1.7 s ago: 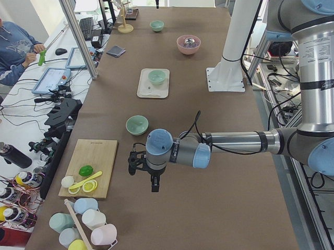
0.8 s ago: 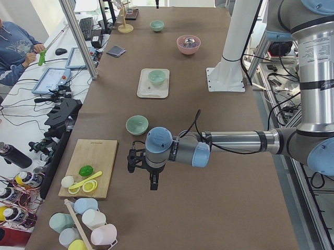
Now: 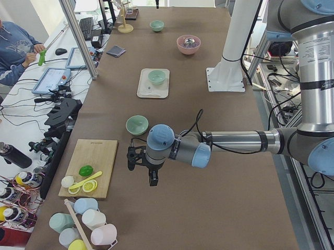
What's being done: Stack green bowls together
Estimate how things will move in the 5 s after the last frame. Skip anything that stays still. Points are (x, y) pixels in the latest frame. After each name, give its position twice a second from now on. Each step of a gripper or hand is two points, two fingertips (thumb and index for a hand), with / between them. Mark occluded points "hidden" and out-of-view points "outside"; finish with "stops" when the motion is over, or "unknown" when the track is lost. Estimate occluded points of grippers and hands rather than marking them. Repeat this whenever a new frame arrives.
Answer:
robot's left gripper: (151, 181)/(151, 162) (151, 181)/(150, 162) (151, 181)/(150, 162) (151, 181)/(150, 162) (149, 177)/(149, 158) (150, 171)/(151, 153) (147, 155)/(148, 139) (148, 146)/(149, 131) (147, 144)/(148, 129) (147, 143)/(148, 129) (150, 139)/(150, 126)
robot's right gripper: (158, 9)/(158, 5) (158, 9)/(158, 5) (159, 10)/(159, 6) (159, 10)/(159, 7) (159, 11)/(159, 7) (159, 11)/(159, 7) (158, 16)/(156, 12) (156, 22)/(155, 18) (157, 25)/(156, 21) (157, 25)/(157, 24) (154, 24)/(154, 24)

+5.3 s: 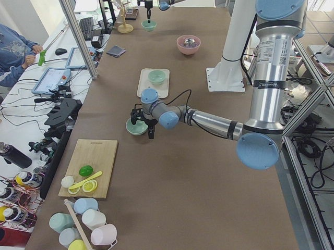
green bowl: (137, 125) (137, 125) (137, 125) (137, 125) (137, 124) (138, 119) (139, 109) (140, 100) (142, 94) (146, 86) (150, 78)
green bowl: (149, 26) (146, 32) (148, 40) (151, 47) (155, 54) (158, 60) (157, 65) (157, 70) (156, 71) (156, 72) (157, 74)
hand on the left: (32, 56)/(35, 57) (32, 56)/(35, 57) (33, 55)/(36, 56) (36, 53)/(40, 55) stops
robot's left gripper: (152, 138)/(152, 126) (147, 136)/(148, 125) (143, 137)/(144, 127) (140, 138)/(141, 129) (140, 135)/(140, 132) (139, 129)/(139, 128) (139, 121)/(139, 120) (142, 109)/(142, 109) (143, 103)/(143, 102) (144, 93)/(144, 93) (148, 82)/(148, 82)
robot's right gripper: (150, 24)/(150, 24) (148, 30)/(148, 30) (150, 39)/(150, 39) (154, 46)/(154, 45) (158, 52)/(158, 52) (161, 59)/(161, 59) (162, 64)/(162, 64) (160, 67)/(160, 67) (159, 68)/(159, 68) (158, 66)/(161, 64) (151, 46)/(155, 44)

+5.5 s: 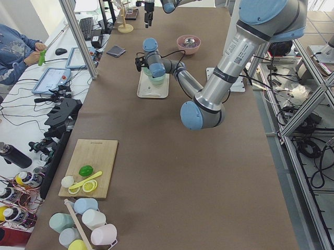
robot's left gripper: (154, 77)/(154, 76) (156, 74)/(156, 73) (158, 74)/(158, 73) (159, 78)/(158, 70) (150, 83)/(149, 71) (135, 110)/(139, 97) (128, 144)/(136, 130) (139, 179)/(146, 161) (149, 195)/(154, 176) (148, 194)/(153, 174) (148, 193)/(153, 173)
robot's right gripper: (147, 29)/(150, 27) (148, 25)/(150, 23) (148, 23)/(150, 21) (148, 23)/(150, 21) (147, 21)/(149, 19) (149, 17)/(149, 13) (151, 13)/(150, 9) stops

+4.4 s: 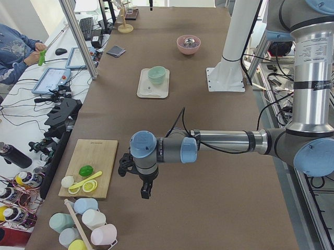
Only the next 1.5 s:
robot's left gripper: (149, 195)/(154, 175) (148, 193)/(153, 173) (149, 193)/(153, 173) (151, 188)/(154, 168)

